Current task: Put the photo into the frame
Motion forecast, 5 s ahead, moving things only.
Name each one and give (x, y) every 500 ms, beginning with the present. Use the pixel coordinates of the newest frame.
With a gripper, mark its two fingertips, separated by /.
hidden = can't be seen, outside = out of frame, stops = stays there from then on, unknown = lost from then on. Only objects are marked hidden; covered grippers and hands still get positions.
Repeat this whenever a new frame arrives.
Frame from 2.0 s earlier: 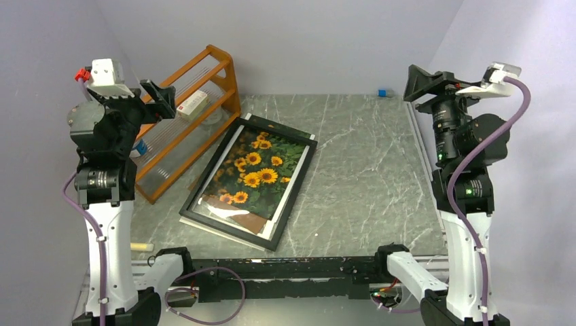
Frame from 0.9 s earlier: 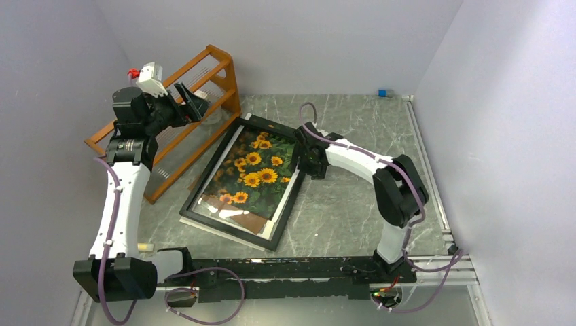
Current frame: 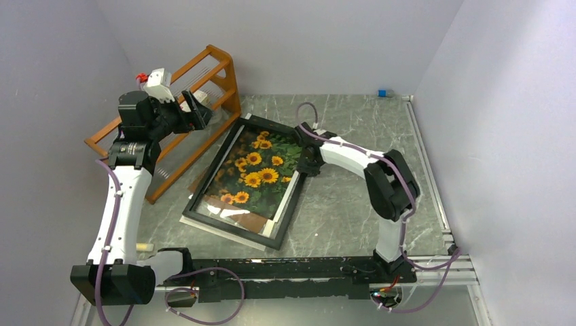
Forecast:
black picture frame: (254, 178) (294, 178) (314, 177) (335, 174) (347, 173) (350, 174) (350, 174) (355, 174) (364, 174) stops
robot's left gripper: (190, 114)/(213, 111) (211, 121)/(232, 120) (251, 155)/(267, 153) (260, 165)/(271, 165) (259, 165)/(271, 165) (253, 162)/(267, 162) (231, 168)/(247, 166) (224, 181)/(240, 177) (224, 183)/(240, 179) (225, 179)/(241, 175) (237, 163)/(252, 159)
robot's right gripper: (303, 172)/(308, 174) (342, 168)/(347, 169) (357, 168)/(363, 169) (379, 161)/(385, 162) (391, 163)/(406, 165) (367, 134)/(387, 140) (285, 155)/(296, 159) (288, 167)/(301, 173) (296, 170)/(310, 176) (290, 169)/(303, 176) (301, 144)/(310, 149)

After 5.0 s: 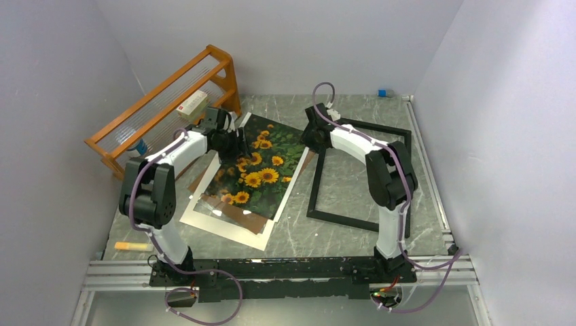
sunflower photo: (258, 166) (258, 166) (258, 166) (258, 166) (257, 165) (253, 163) (250, 163) stops
robot's left gripper: (238, 162)/(253, 158) (248, 155)/(261, 150) (242, 153)/(256, 149) (225, 164)/(247, 161) (224, 186)/(245, 180) (223, 184)/(244, 178) (222, 184)/(243, 178) (219, 194)/(240, 186) (226, 203)/(246, 195) (237, 212)/(256, 203) (216, 210)/(234, 203)
robot's right gripper: (302, 143)/(310, 148) (308, 140)/(319, 146) (307, 142)/(317, 148) (298, 166)/(311, 174) (283, 197)/(297, 205) (271, 193)/(278, 198) (267, 193)/(273, 197) (262, 191)/(269, 197) (263, 190)/(269, 196) (267, 190)/(274, 195) (248, 212)/(256, 217)

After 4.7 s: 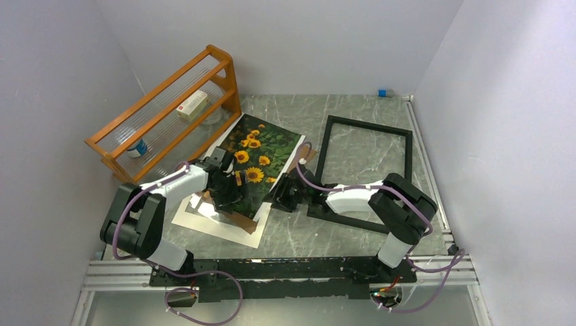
robot's left gripper: (231, 212)/(252, 204) (216, 206)/(224, 203) (217, 209)/(220, 207) (218, 212)/(222, 210) (218, 213)/(224, 210) (224, 212)/(231, 209) (223, 215)/(236, 209) (202, 193)/(220, 184) (205, 193)/(222, 184) (197, 189)/(219, 179) (188, 188)/(211, 181)
robot's right gripper: (263, 200)/(271, 205) (245, 218)/(253, 223) (243, 228)/(252, 234) (241, 228)/(250, 235) (234, 225)/(243, 232) (238, 222)/(247, 228) (244, 222)/(259, 225) (249, 224)/(271, 221) (258, 232)/(279, 227) (267, 236)/(287, 233) (272, 239)/(292, 236)

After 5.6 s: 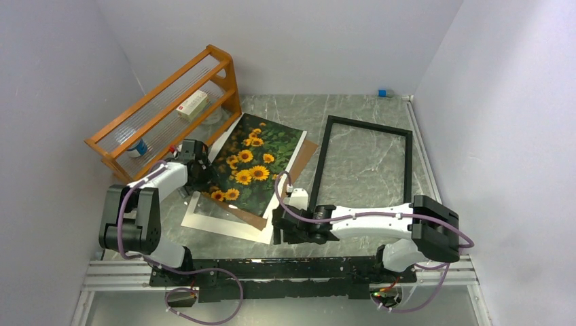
cream mat border: (244, 185) (246, 184) (247, 183) (248, 183) (248, 183) (248, 183) (248, 183) (248, 183) (250, 183) (254, 183) (256, 182)
robot's left gripper: (192, 194)/(213, 181) (200, 200)/(219, 185) (188, 178)/(210, 169) (191, 167)/(213, 160) (195, 165)/(214, 161) (201, 154)/(222, 159) (192, 160)/(193, 160) (198, 168)/(198, 169) (202, 176)/(202, 176) (207, 185)/(207, 185) (207, 187)/(207, 187)
robot's right gripper: (275, 237)/(295, 235) (276, 230)/(295, 232) (273, 232)/(291, 234) (272, 234)/(290, 235) (272, 233)/(289, 235) (271, 232)/(287, 234) (273, 231)/(286, 233) (273, 230)/(286, 233) (275, 232)/(292, 235) (274, 230)/(285, 234) (268, 228)/(277, 235)

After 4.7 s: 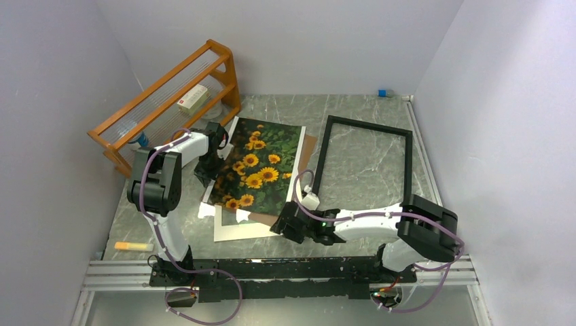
sunflower photo: (257, 166) (257, 165) (256, 164) (256, 162) (256, 161) (256, 162) (256, 162) (259, 164) (267, 171) stops
robot's right gripper: (271, 229)/(283, 234) (266, 224)/(278, 234) (270, 218)/(284, 229) (276, 213)/(292, 220) (271, 213)/(284, 221) (272, 213)/(285, 221) (271, 215)/(279, 221) (268, 218)/(278, 228) (266, 225)/(277, 237) (267, 227)/(277, 238) (266, 230)/(279, 241)

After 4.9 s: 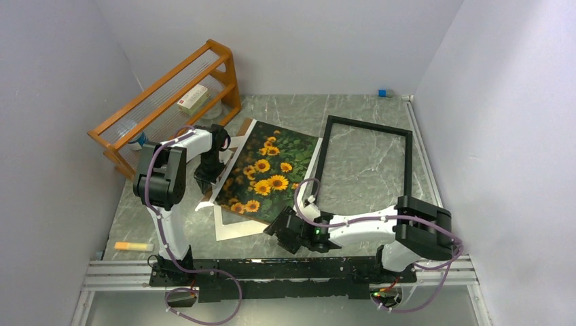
sunflower photo: (268, 172) (268, 172) (268, 168) (267, 162) (266, 160) (262, 156) (261, 157) (267, 158) stops
cream mat border: (257, 183) (257, 183) (258, 182) (259, 181) (259, 181) (259, 182) (262, 184) (269, 185) stops
clear glazing sheet: (257, 185) (257, 186) (257, 184) (257, 181) (257, 179) (255, 176) (257, 174) (264, 174) stops
robot's left gripper: (205, 193)/(205, 193) (205, 195)/(205, 195) (206, 197)/(206, 197) (208, 199)/(208, 199) (208, 200)/(208, 200) (208, 200)/(208, 200) (213, 202)/(213, 202) (222, 204)/(222, 204) (221, 184)/(226, 184) (225, 189)/(237, 185) (218, 188)/(232, 183)
robot's right gripper: (266, 230)/(279, 241) (264, 230)/(279, 241) (263, 225)/(279, 236) (265, 219)/(281, 225) (272, 213)/(287, 218) (268, 205)/(282, 210) (281, 195)/(294, 200) (295, 195)/(312, 203) (286, 196)/(309, 201) (292, 165)/(316, 169) (287, 160)/(310, 163)

